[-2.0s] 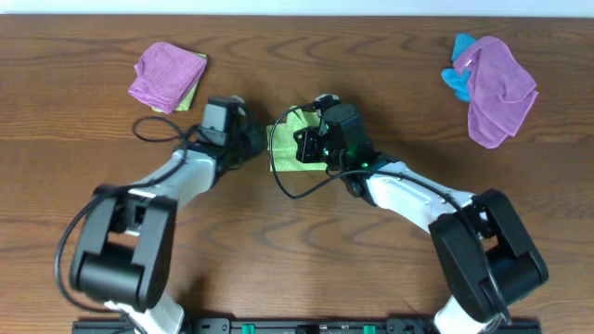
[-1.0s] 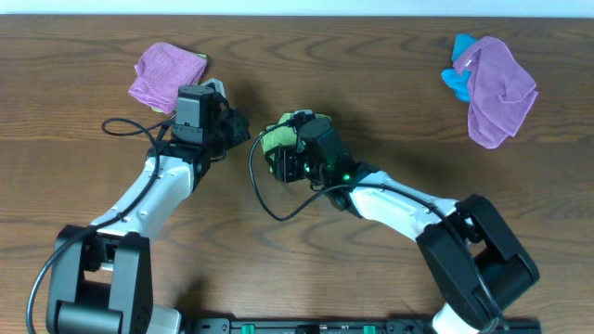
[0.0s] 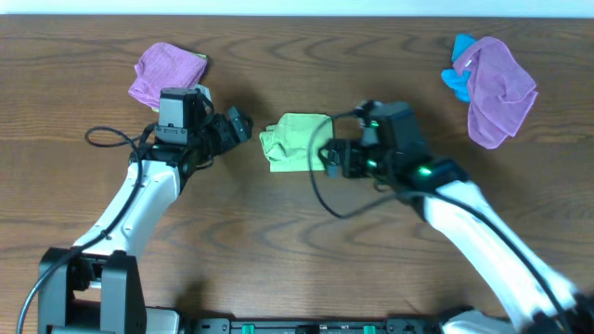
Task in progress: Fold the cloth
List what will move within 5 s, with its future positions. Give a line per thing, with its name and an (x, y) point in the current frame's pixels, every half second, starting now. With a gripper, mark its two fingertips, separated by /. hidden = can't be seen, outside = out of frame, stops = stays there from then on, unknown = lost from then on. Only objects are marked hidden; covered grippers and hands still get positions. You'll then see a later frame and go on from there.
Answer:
green cloth: (300, 142) (300, 142) (300, 142) (300, 142) (301, 142) (302, 142) (305, 140) (302, 125) (264, 68) (220, 25) (182, 21)
robot's left gripper: (221, 138)/(252, 121) (237, 149)/(265, 129) (255, 165)/(282, 145) (257, 177)/(281, 154) (267, 171)/(287, 146) (274, 169)/(294, 145) (284, 156)/(293, 147) (295, 137)/(296, 136) (258, 51)/(258, 51) (194, 16)/(194, 15) (170, 12)/(170, 12)
robot's right gripper: (322, 153)/(361, 152) (400, 188)/(447, 186) (403, 232)/(446, 233) stops

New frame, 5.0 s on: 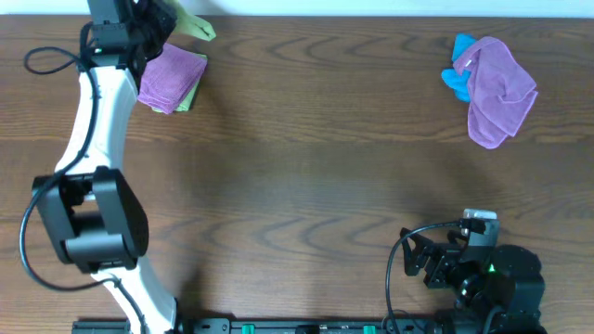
green cloth: (182, 21) (174, 28) (174, 38) (176, 48) (178, 54) (173, 56) (170, 59) (168, 63) (167, 64) stops
robot's left gripper: (170, 12)/(170, 12) (164, 21)/(165, 20) (167, 36)/(168, 36) (169, 58)/(169, 57) (167, 72)/(167, 71) (159, 68)/(160, 68) (155, 71)/(155, 71) (148, 81)/(152, 78) (141, 87)/(155, 79) (136, 91)/(158, 79) (126, 92)/(153, 78)

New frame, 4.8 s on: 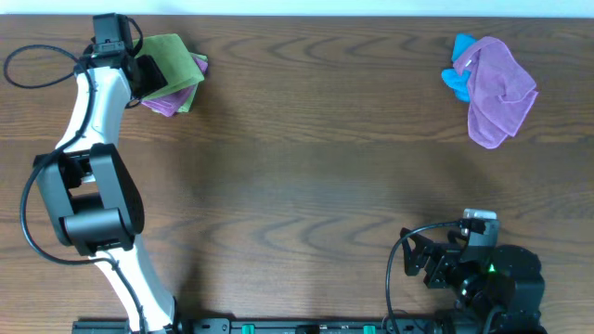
robot's left gripper: (130, 93)/(155, 80) (124, 94)/(152, 80) (116, 59)/(118, 58) (134, 44)/(134, 43) (154, 49)/(155, 49) (163, 66)/(164, 66) (162, 67)/(163, 67) (148, 48)/(148, 48) (141, 64)/(158, 53) (138, 65)/(172, 42) (128, 78)/(169, 58)

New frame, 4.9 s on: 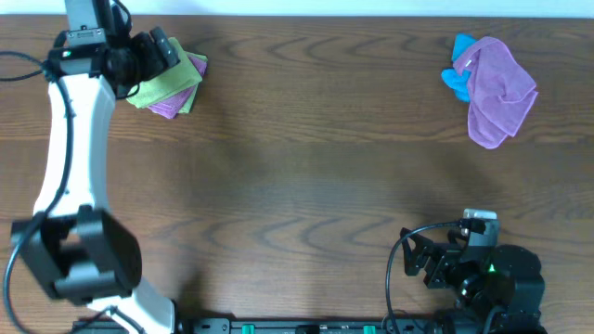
robot's left gripper: (137, 74)/(175, 53) (116, 109)/(162, 92) (124, 182)/(170, 167) (137, 223)/(181, 210) (145, 238)/(191, 231) (149, 243)/(195, 239) stops

